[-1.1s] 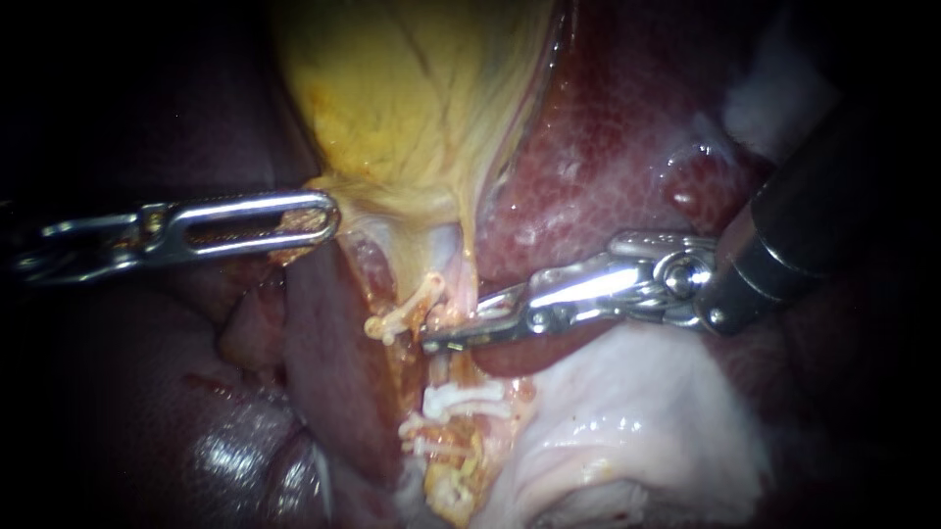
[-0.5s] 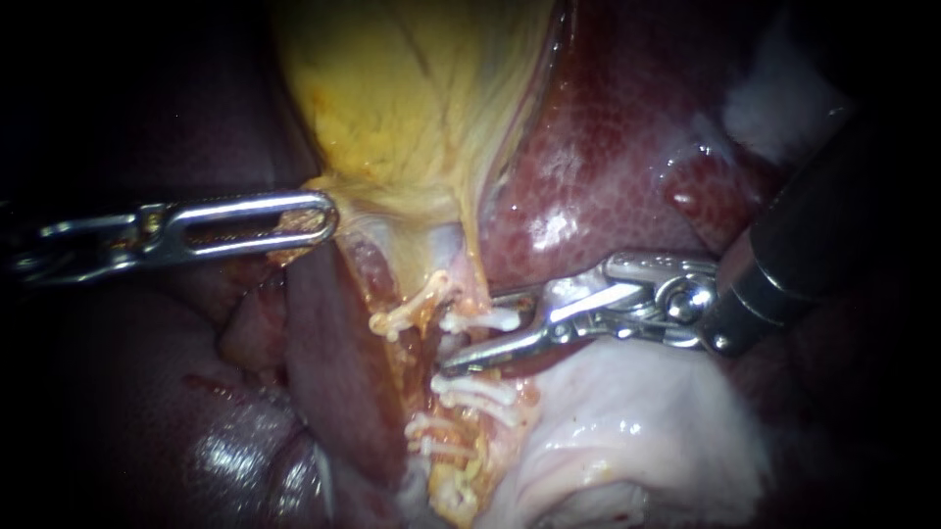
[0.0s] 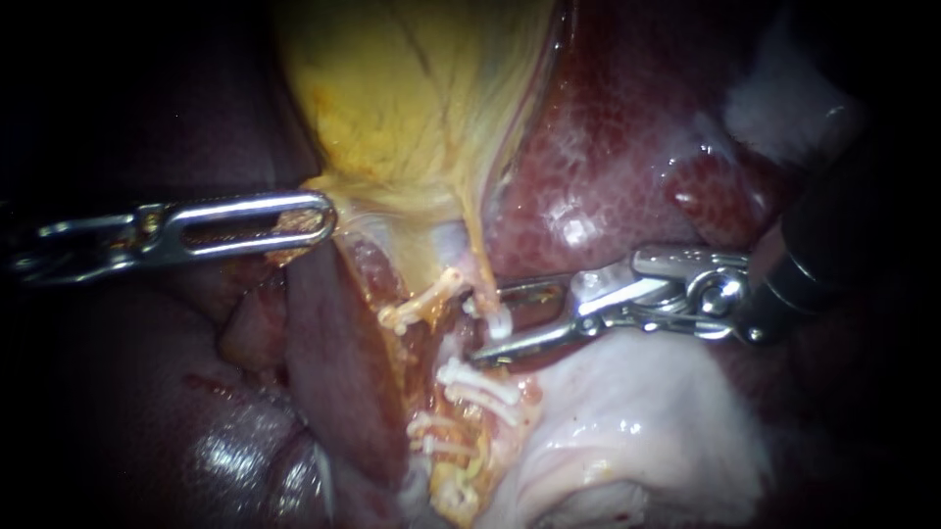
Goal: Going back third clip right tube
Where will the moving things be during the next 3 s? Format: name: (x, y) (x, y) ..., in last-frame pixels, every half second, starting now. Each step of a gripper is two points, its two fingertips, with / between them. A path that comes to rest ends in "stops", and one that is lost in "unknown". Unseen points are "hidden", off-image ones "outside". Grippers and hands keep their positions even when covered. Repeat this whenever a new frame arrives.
white surgical clip: (487, 317) (469, 325) stops
left gripper: (334, 210)/(331, 223) (332, 210)/(329, 223) (332, 212)/(329, 225) (331, 210)/(328, 224) (328, 210)/(325, 223) (325, 211)/(322, 225) (344, 228)/(341, 241)
right gripper: (484, 292)/(470, 360) (497, 304)/(485, 372) (437, 312)/(416, 381) (443, 294)/(420, 361) (475, 298)/(465, 364) (525, 284)/(531, 360) (562, 260)/(571, 347)

